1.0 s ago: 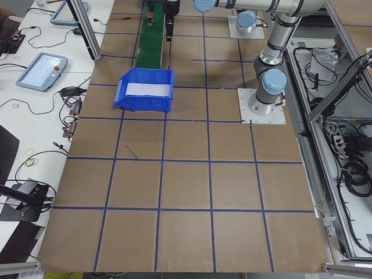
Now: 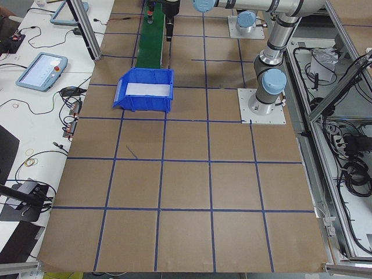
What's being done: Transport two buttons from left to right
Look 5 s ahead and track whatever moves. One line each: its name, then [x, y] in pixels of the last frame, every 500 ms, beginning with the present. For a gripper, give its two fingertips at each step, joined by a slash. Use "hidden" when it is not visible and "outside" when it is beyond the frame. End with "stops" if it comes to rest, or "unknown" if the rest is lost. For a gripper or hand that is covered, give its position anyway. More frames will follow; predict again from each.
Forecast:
red push button: [150, 17] [150, 17] [150, 16] [150, 14] [151, 13] [151, 12] [151, 11] [151, 10] stops
robot's right gripper: [156, 0]/outside [156, 0]/outside [156, 1]/outside [155, 5]/[143, 3] [155, 5]/[143, 4] [155, 4]/[143, 3] [155, 4]/[143, 3] [155, 7]/[143, 6] [156, 8]/[144, 7] [156, 9]/[145, 8] [154, 9]/[148, 8]

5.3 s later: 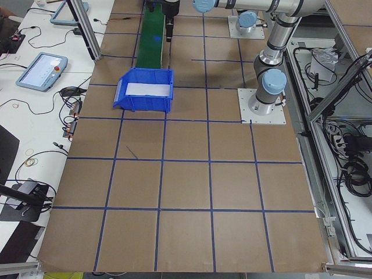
robot's right gripper: [153, 5]/[147, 4] outside outside outside outside outside outside outside outside outside outside

